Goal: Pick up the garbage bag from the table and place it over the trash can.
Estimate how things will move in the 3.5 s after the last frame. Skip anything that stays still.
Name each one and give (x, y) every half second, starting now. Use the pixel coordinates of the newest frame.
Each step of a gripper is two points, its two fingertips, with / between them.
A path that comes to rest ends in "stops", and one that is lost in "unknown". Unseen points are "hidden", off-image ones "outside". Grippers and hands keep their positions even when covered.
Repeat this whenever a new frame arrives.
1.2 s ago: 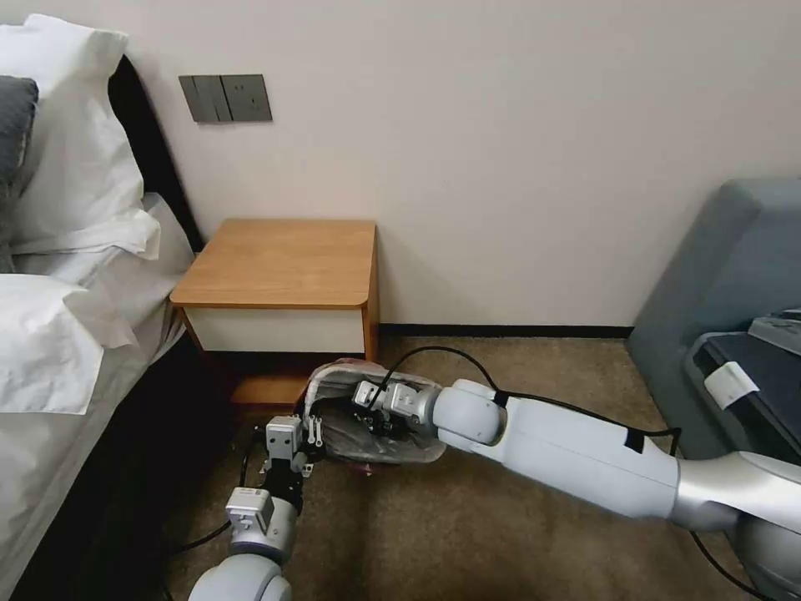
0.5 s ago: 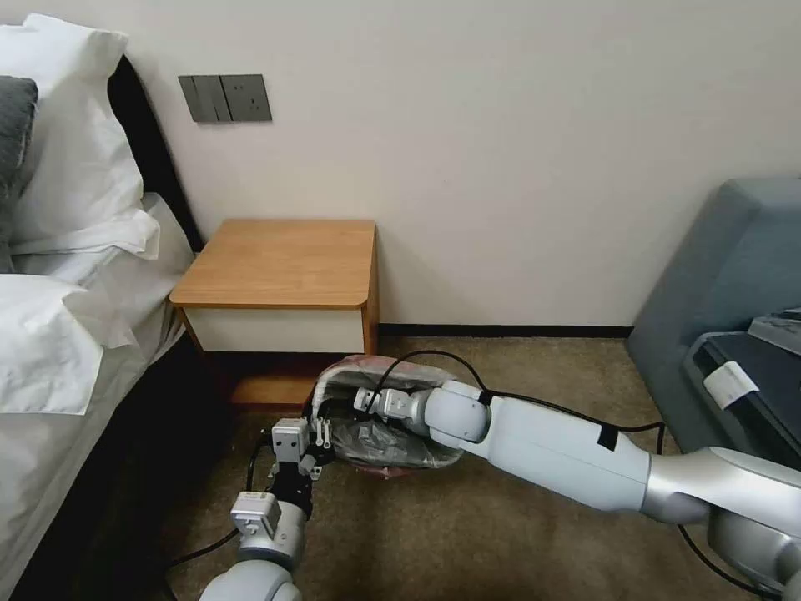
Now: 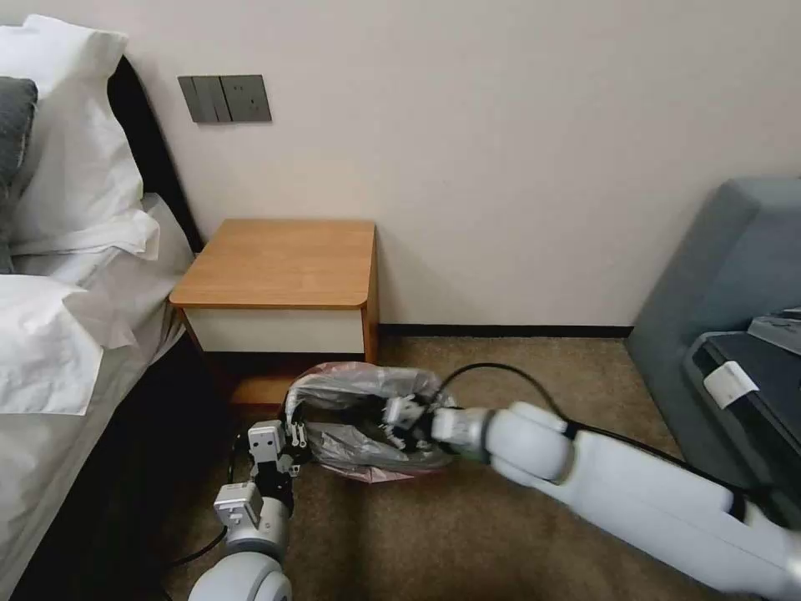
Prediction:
gray plastic garbage bag: (369, 421) (368, 424) (386, 442) (389, 454) (386, 456) (378, 453) stops
small beige trash can: (370, 427) (369, 431) (379, 453) (382, 468) stops
robot's left gripper: (294, 399)/(299, 398) (296, 407)/(301, 407) (304, 434)/(308, 432) (314, 446)/(318, 445) (305, 463)/(326, 456) (296, 454)/(343, 442) (272, 432)/(325, 424) (254, 408)/(308, 405)
robot's right gripper: (369, 413)/(369, 414) (396, 406)/(396, 406) (410, 353)/(410, 353) (520, 354)/(493, 358) (541, 361)/(485, 367) (522, 367)/(467, 376) (512, 387)/(456, 393) (525, 404)/(468, 409)

